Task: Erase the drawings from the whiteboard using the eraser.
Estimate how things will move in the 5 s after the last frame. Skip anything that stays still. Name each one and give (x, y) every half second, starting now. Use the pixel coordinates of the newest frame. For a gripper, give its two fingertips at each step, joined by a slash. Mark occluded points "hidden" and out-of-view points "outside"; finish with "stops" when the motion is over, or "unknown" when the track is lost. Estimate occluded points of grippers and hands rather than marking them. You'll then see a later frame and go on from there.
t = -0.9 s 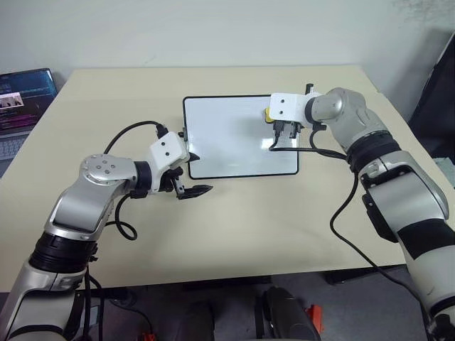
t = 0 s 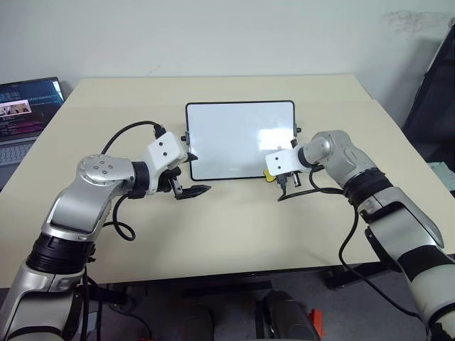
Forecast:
yellow and black eraser: (277, 173) (278, 157) (280, 142) (279, 153) (281, 154) (283, 141) (280, 152) (277, 163) (284, 126) (320, 132) (367, 148)
left gripper: (211, 187)/(198, 158) (211, 186)/(197, 157) (210, 185)/(197, 157) (210, 185)/(196, 156) (211, 183)/(197, 155) (211, 182)/(197, 153) (210, 181)/(196, 153) (209, 180)/(196, 152) (215, 179)/(201, 150) (241, 187)/(231, 156) (268, 194)/(259, 161)
right gripper: (276, 178)/(273, 166) (277, 163)/(275, 151) (278, 148)/(277, 135) (277, 159)/(275, 147) (279, 160)/(277, 148) (280, 147)/(280, 135) (278, 158)/(277, 146) (275, 168)/(274, 156) (281, 132)/(283, 120) (316, 137)/(323, 124) (362, 148)/(371, 136)

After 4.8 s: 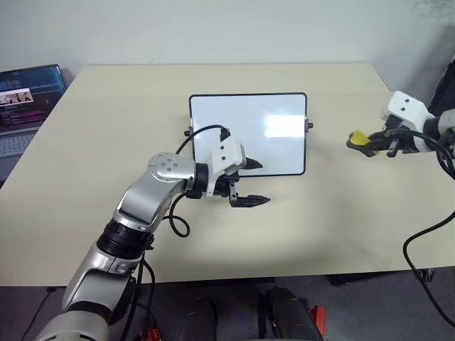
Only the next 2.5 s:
yellow and black eraser: (363, 143) (372, 155) (381, 167) (388, 176) stops
left gripper: (271, 200)/(263, 166) (264, 186)/(253, 154) (257, 173)/(244, 142) (240, 143)/(218, 115) (187, 141)/(177, 137) (166, 145)/(161, 151)
right gripper: (360, 147)/(368, 136) (363, 149)/(375, 135) (366, 151)/(383, 133) (353, 132)/(375, 114) (326, 140)/(349, 134) (310, 142)/(333, 141)

